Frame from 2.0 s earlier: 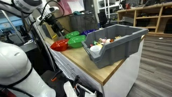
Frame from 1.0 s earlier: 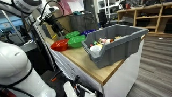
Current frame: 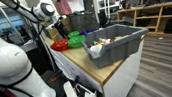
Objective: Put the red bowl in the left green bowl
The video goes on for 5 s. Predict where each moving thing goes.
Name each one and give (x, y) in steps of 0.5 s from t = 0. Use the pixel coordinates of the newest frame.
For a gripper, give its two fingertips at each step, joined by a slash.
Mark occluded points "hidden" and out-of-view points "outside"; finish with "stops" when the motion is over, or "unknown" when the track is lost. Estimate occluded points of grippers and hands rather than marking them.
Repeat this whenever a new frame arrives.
red bowl: (60, 45) (60, 45) (60, 45) (59, 45) (58, 46) (57, 46) (56, 46) (54, 49) (53, 51) (52, 50) (54, 48)
gripper: (69, 39)/(65, 38) (67, 40)/(63, 39) (63, 39)/(59, 38) (64, 43)/(60, 43) (68, 45)/(64, 46) (68, 44)/(63, 45) (67, 43)/(62, 43) (64, 41)/(59, 42) (62, 47)/(60, 47) (61, 47)/(60, 47) (61, 45)/(60, 45)

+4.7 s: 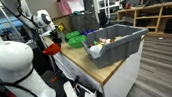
red bowl: (52, 49) (55, 47) (57, 47) stops
gripper: (60, 46)/(60, 46) (62, 43)/(61, 43) (64, 35)/(64, 35) (66, 31)/(65, 31) (64, 33)/(62, 32) (63, 35)/(59, 34) (64, 40)/(60, 39) (65, 44)/(61, 44) (65, 45)/(62, 45) (63, 43)/(63, 43) (63, 41)/(62, 41)

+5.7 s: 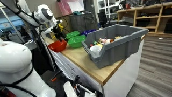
red bowl: (58, 46) (58, 46) (58, 46) (58, 46) (59, 45) (59, 45) (58, 44) (58, 44) (58, 43) (59, 40) (60, 36)
gripper: (67, 41)/(62, 42) (66, 42)/(62, 42) (65, 44)/(63, 44) (66, 47)/(64, 46) (65, 46)/(65, 45) (64, 44)/(64, 44) (63, 41)/(63, 41) (63, 39)/(63, 39) (63, 39)/(63, 39) (63, 36)/(62, 36) (62, 34)/(61, 34)

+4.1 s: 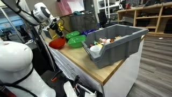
red bowl: (58, 43) (59, 39) (61, 35) (62, 32) (67, 29) (71, 28) (72, 27) (72, 28) (72, 30) (72, 31) (71, 32)
gripper: (63, 38)/(63, 38) (62, 36)/(62, 35) (62, 33)/(62, 33) (67, 27)/(67, 27) (71, 24)/(71, 24) (74, 23)/(74, 23) (75, 24)/(74, 24) (74, 27)/(74, 26) (75, 27)/(75, 27) (75, 30)/(75, 29) (75, 32)/(75, 31)

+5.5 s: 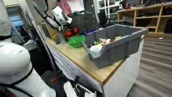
red bowl: (71, 32) (72, 33) (73, 34) (73, 34) (73, 34) (73, 34) (73, 34) (73, 34) (73, 36) stops
gripper: (74, 33)/(74, 31) (71, 34)/(69, 31) (69, 36)/(67, 33) (70, 37)/(68, 34) (71, 39)/(69, 37) (71, 40)/(70, 39) (70, 38)/(70, 37) (71, 38)/(70, 38) (69, 41)/(68, 40) (65, 37)/(63, 36) (63, 33)/(61, 32)

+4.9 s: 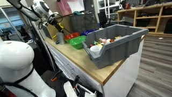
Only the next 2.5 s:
gripper: (63, 33)/(61, 32) (61, 32)/(59, 32) (62, 30)/(57, 32) (64, 29)/(59, 31) (65, 27)/(59, 30) (67, 25)/(61, 28)

